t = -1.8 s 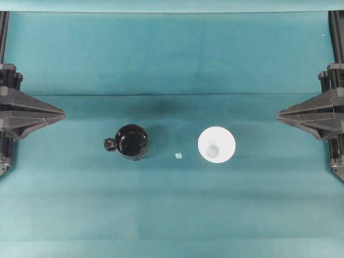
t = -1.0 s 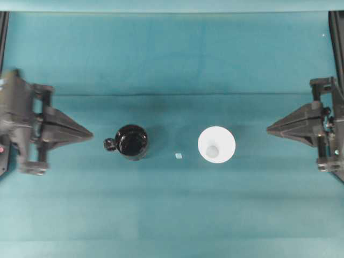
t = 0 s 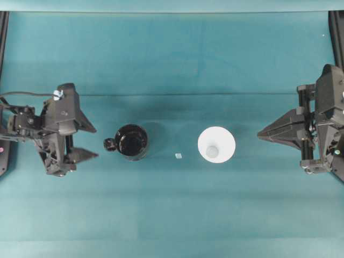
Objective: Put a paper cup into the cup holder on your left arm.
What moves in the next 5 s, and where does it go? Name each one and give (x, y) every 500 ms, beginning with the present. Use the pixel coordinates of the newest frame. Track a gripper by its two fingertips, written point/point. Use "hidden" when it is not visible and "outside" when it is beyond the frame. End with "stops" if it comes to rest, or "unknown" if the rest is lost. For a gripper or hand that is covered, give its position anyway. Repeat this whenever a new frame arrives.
black cup holder with handle: (130, 142) (130, 142) (130, 142) (130, 142) (144, 142) (165, 143) (177, 142) stops
robot's left gripper: (96, 128)/(99, 158) (108, 131)/(111, 161) (110, 131)/(115, 160) (112, 138)/(113, 148) (121, 137)/(122, 148) (155, 131)/(155, 143) (162, 133)/(162, 144) stops

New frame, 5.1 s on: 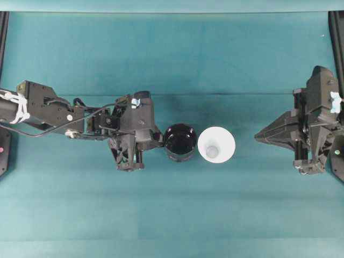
white paper cup: (217, 145) (217, 145) (217, 145) (217, 145) (217, 145) (217, 145) (217, 145) (217, 145) (213, 148) (212, 141) (206, 137)
robot's left gripper: (161, 135)/(162, 146) (160, 129)/(161, 153) (160, 129)/(161, 155) (157, 128)/(158, 156) (142, 124)/(143, 153) (128, 131)/(127, 161) stops
robot's right gripper: (259, 138)/(259, 136) (259, 138)/(259, 136) (260, 139)/(261, 137) (256, 141)/(256, 137) (233, 151)/(240, 118) (220, 151)/(228, 120) (214, 140)/(222, 115) (211, 140)/(218, 119) (214, 135)/(214, 135) (229, 130)/(229, 130) (196, 120)/(196, 120)

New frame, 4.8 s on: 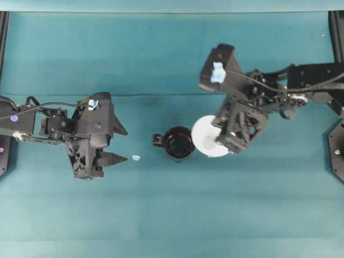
white paper cup: (212, 136) (198, 138) (185, 140) (179, 141) stops
robot's right gripper: (214, 122)/(214, 122) (185, 119)/(185, 119) (182, 127)/(182, 127) (188, 128)/(188, 127) (182, 136)/(190, 120) (177, 141)/(191, 113) (179, 139)/(193, 111) (192, 135)/(205, 106) (211, 135)/(222, 105) (221, 151)/(224, 116) (223, 152)/(225, 117)

